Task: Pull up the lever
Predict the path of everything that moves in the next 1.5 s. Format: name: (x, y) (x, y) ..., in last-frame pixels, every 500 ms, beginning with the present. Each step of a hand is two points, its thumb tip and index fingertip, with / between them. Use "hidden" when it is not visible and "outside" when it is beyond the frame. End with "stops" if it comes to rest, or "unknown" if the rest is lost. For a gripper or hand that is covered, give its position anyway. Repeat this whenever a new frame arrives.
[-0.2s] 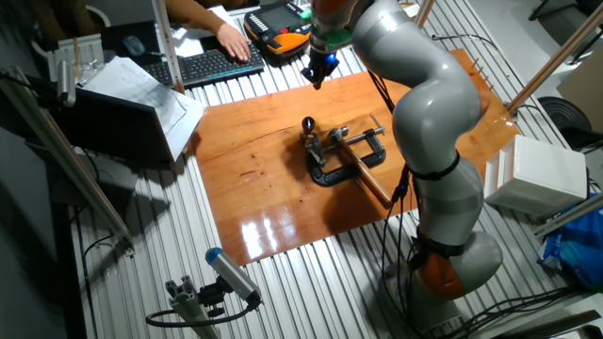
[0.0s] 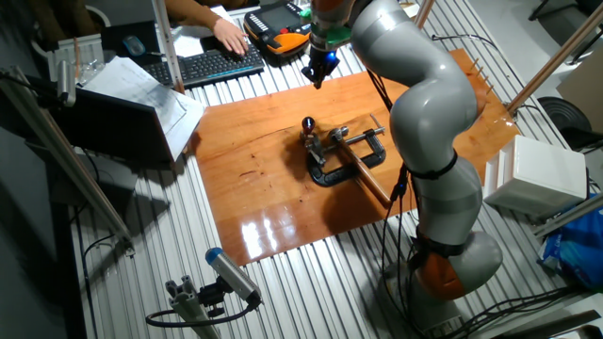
human hand: (230, 51)/(238, 54) (217, 28)/(227, 30) (195, 22)/(202, 20) (191, 20)/(200, 20)

